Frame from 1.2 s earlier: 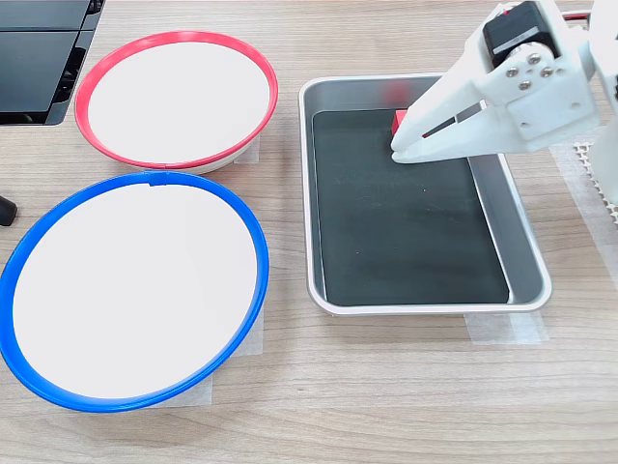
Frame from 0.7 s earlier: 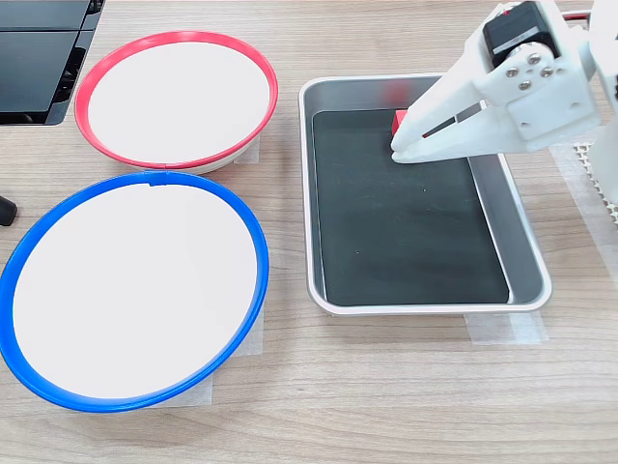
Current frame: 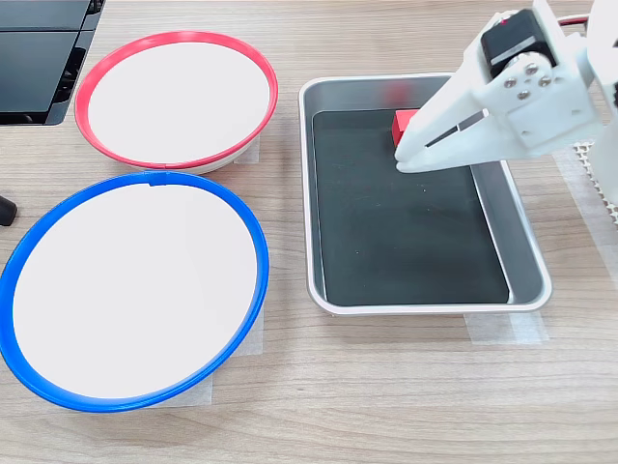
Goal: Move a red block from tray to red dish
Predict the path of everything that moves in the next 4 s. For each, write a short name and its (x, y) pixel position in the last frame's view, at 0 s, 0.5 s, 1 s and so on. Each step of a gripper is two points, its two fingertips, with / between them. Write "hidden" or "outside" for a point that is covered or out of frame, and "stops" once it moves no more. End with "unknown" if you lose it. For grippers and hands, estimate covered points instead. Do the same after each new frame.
red block: (409, 129) (411, 129) (416, 130) (330, 88) (167, 88) (200, 102) stops
white robot gripper: (397, 158)/(399, 168) (428, 95)/(443, 100) (394, 133)/(434, 127) (304, 90)/(348, 90) (133, 75)/(175, 83) (178, 64)/(187, 75) (365, 138)/(366, 150) (391, 152)/(396, 164) (393, 151)/(395, 162)

